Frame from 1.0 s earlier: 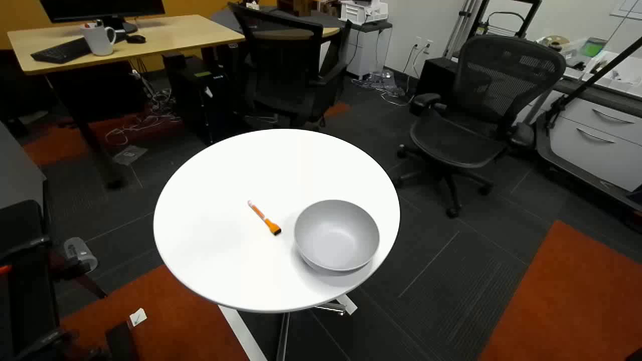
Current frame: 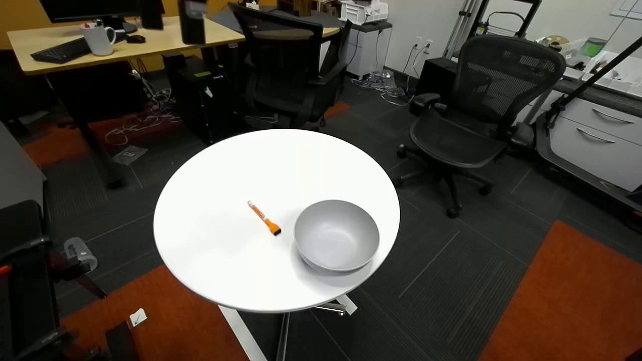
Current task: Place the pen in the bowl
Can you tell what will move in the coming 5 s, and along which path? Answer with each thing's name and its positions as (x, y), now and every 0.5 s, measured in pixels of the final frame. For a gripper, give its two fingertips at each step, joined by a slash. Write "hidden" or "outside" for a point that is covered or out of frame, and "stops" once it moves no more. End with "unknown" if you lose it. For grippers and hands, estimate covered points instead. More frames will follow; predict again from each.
orange marker pen: (265, 218) (265, 218) (265, 218) (265, 218) (265, 218) (265, 218) (265, 218) (265, 218) (265, 218) (268, 216) (278, 208)
gripper: (198, 44)/(158, 29) (238, 119)/(215, 97) (257, 158)/(251, 131) (252, 182)/(260, 155) (245, 194)/(262, 170) (246, 210)/(266, 187) (255, 222)/(275, 198) (260, 225)/(280, 202) (261, 227)/(279, 207) (269, 221)/(276, 214) (276, 216)/(279, 213)

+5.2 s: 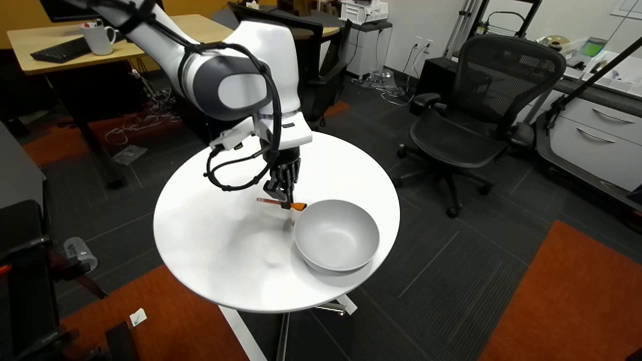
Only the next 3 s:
orange marker pen: (283, 204) (300, 198) (318, 197) (334, 203) (337, 225) (332, 252) (332, 252)
gripper: (287, 208)/(289, 205) (308, 191)/(309, 188) (324, 205)/(326, 201) (348, 210)/(349, 205) (345, 207)/(347, 198) (342, 211)/(348, 184) (341, 214)/(349, 180)

